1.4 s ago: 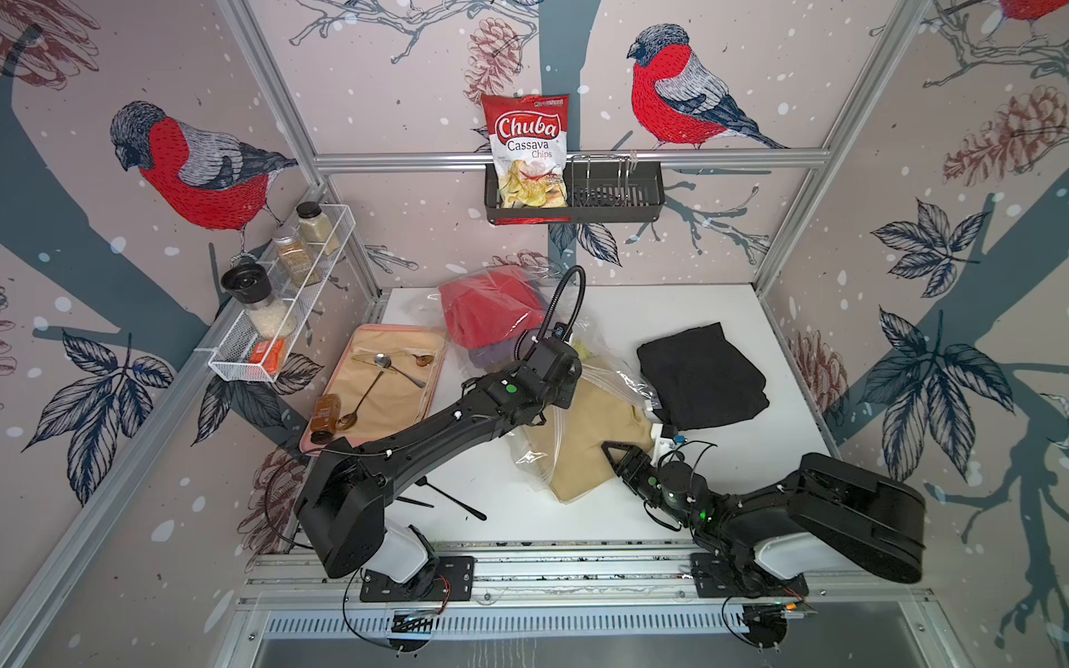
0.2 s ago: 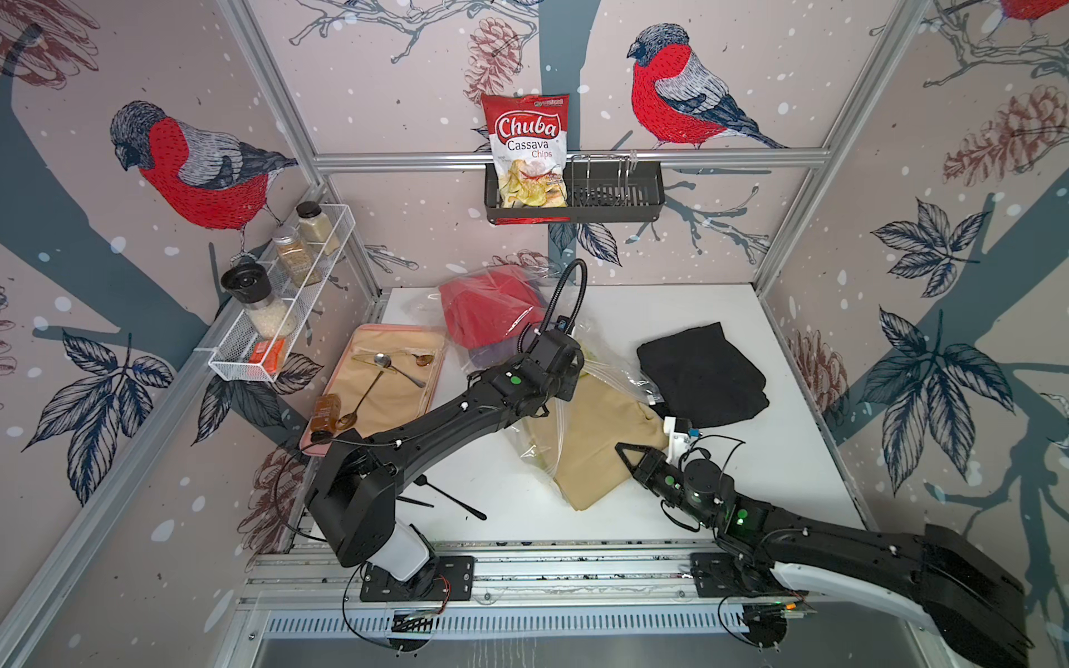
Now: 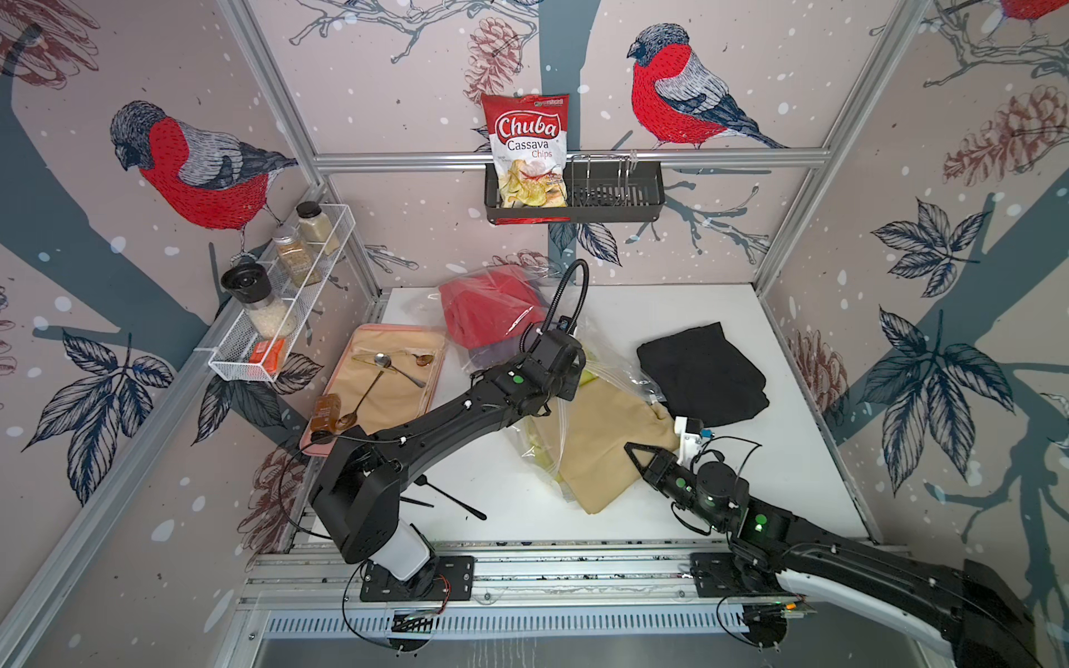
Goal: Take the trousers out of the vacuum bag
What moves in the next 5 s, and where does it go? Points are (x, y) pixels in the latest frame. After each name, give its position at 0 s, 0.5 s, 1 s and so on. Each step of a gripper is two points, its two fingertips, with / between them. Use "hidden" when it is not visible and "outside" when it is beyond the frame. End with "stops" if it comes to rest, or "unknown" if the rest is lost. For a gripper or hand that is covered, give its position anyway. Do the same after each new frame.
tan folded trousers: (603, 441) (622, 436) (640, 430) (660, 424) (679, 416) (683, 417) (688, 421) (692, 424) (698, 402) (698, 371) (705, 347)
robot's left gripper: (564, 367)/(564, 367) (566, 371)/(567, 371) (555, 361)/(583, 370) (545, 373)/(585, 385) (577, 419)/(605, 415) (607, 433)/(623, 410) (635, 429)/(641, 400) (638, 407)/(638, 396) (660, 355)/(661, 352) (673, 327)/(675, 325) (678, 303)/(679, 301)
robot's right gripper: (627, 445)/(629, 447) (644, 436)/(647, 437) (661, 415)/(664, 416) (684, 399)/(687, 401) (698, 394)/(701, 396) (707, 396)/(709, 397) (706, 402)/(708, 403) (709, 407)/(712, 408) (720, 402)/(722, 404) (715, 376)/(719, 378) (731, 346)/(733, 349)

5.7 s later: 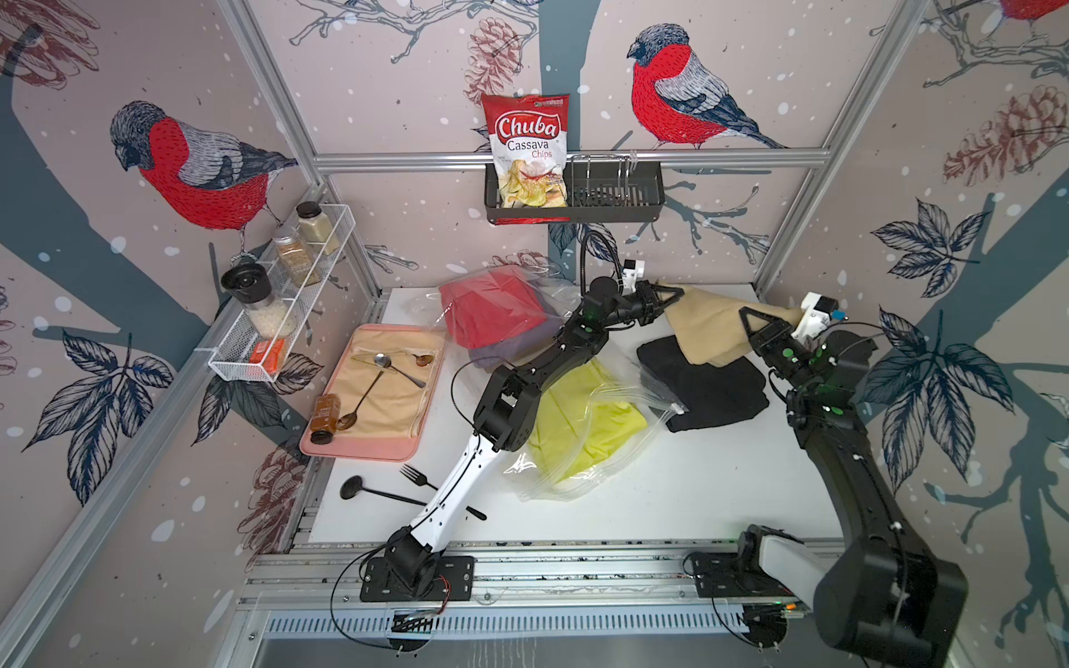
tan folded trousers: (718, 324) (705, 340) (691, 356) (682, 364) stops
robot's left gripper: (683, 294)/(683, 292) (673, 307)/(674, 305) (661, 327)/(662, 325) (634, 330)/(641, 316) (616, 345)/(637, 331) (634, 391)/(668, 395) (636, 398)/(674, 420) (640, 388)/(677, 412) (642, 396)/(667, 414) (645, 382)/(647, 384) (645, 367)/(648, 370)
robot's right gripper: (743, 309)/(744, 312) (724, 306)/(726, 309) (707, 355)/(708, 357) (693, 381)/(694, 384) (692, 376)/(692, 379) (686, 375)/(687, 378) (684, 375)/(684, 379) (684, 377)/(684, 380) (684, 375)/(684, 378) (691, 374)/(690, 383) (690, 381)/(696, 391)

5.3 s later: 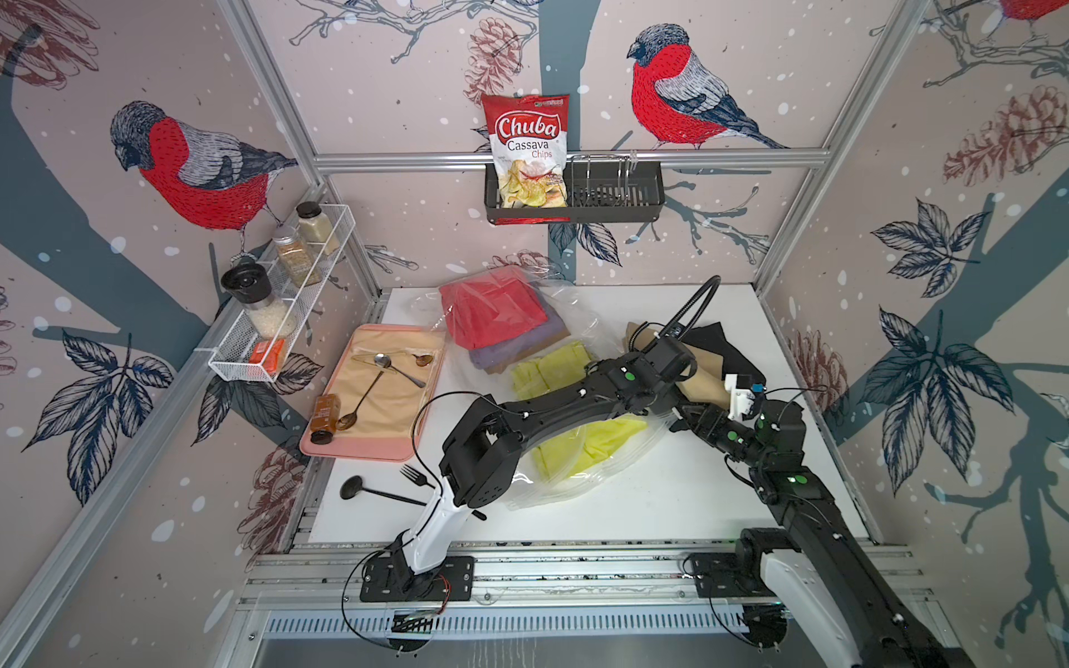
tan folded trousers: (681, 366) (681, 367) (690, 369) (690, 369) (698, 359) (701, 358) (700, 363) (710, 356) (723, 345) (730, 333) (728, 333)
robot's left gripper: (650, 361)/(653, 363) (652, 359)/(656, 362) (651, 354)/(654, 356) (654, 349)/(657, 351) (658, 355)/(661, 357) (663, 352)/(667, 354) (666, 351)/(670, 353) (675, 362)/(678, 365) (695, 354)/(699, 356) stops
robot's right gripper: (677, 404)/(683, 409) (675, 411)/(676, 412) (698, 408)/(698, 409) (687, 402)/(687, 403) (688, 374)/(688, 375) (687, 371)/(687, 371) (674, 390)/(674, 390) (681, 366)/(681, 367) (695, 346)/(695, 347) (705, 326)/(705, 327) (705, 333)/(705, 334)

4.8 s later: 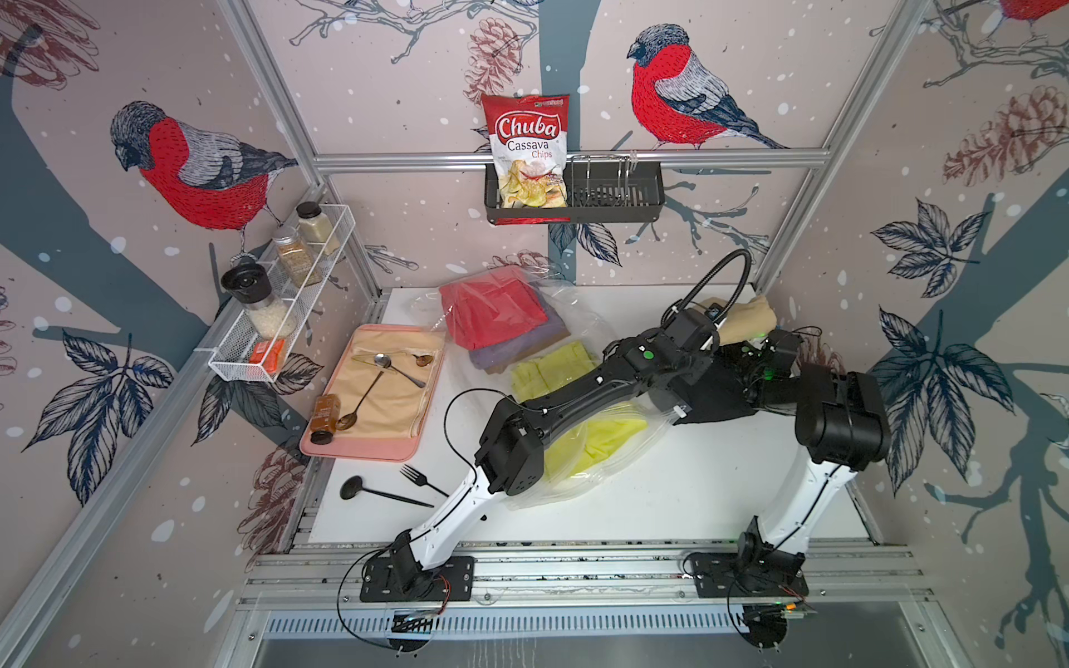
tan folded trousers: (730, 327) (725, 342) (719, 355) (715, 366) (713, 372) (709, 372) stops
robot's left gripper: (697, 348)/(700, 350) (694, 361)/(697, 363) (691, 392)/(694, 395) (679, 390)/(700, 413) (657, 376)/(690, 402) (625, 358)/(657, 361) (631, 357)/(662, 354) (631, 366)/(661, 359) (637, 366)/(663, 358) (649, 360)/(659, 355) (660, 335)/(664, 333)
robot's right gripper: (707, 325)/(707, 325) (715, 339)/(715, 340) (733, 349)/(733, 349) (765, 350)/(765, 351) (767, 348)/(767, 349) (719, 362)/(730, 375) (696, 390)/(709, 408) (684, 412)/(697, 433) (680, 417)/(692, 438) (683, 409)/(688, 420) (694, 395)/(694, 399)

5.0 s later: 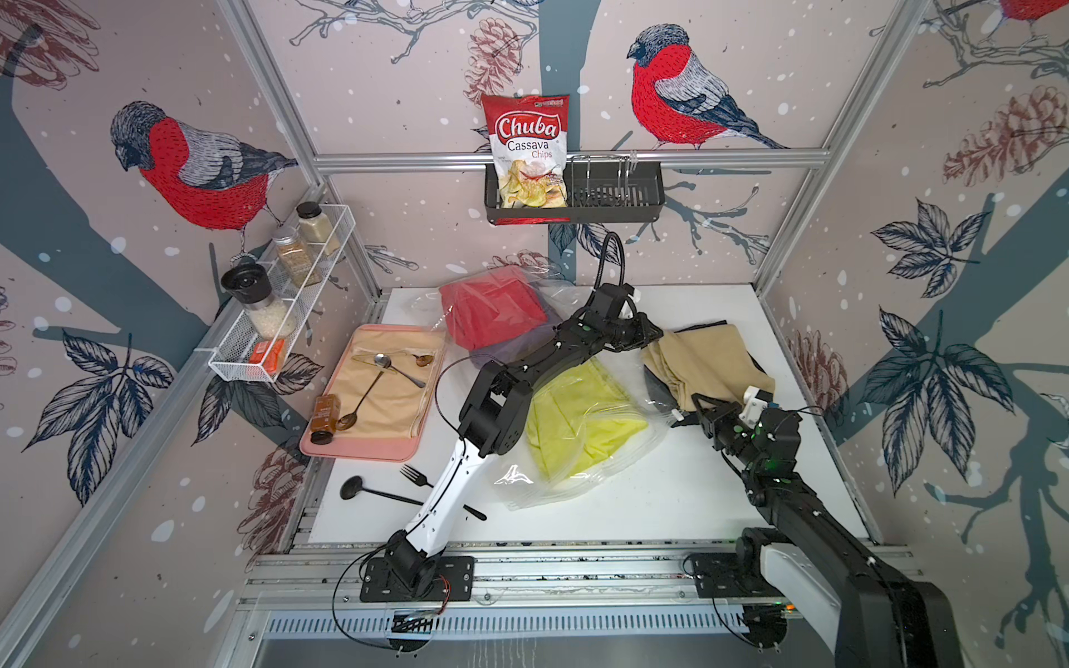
robot's left gripper: (660, 335)/(664, 333) (633, 357)/(657, 347) (636, 362)/(645, 357) (640, 362)/(649, 357) (646, 357)/(647, 357) (645, 334)/(646, 334) (640, 355)/(644, 352) (650, 362)/(652, 360) stops
robot's right gripper: (694, 395)/(694, 399) (700, 387)/(700, 391) (701, 386)/(700, 390) (700, 386)/(700, 390) (700, 387)/(700, 391) (699, 396)/(698, 399) (705, 391)/(705, 394) (708, 382)/(707, 385) stops

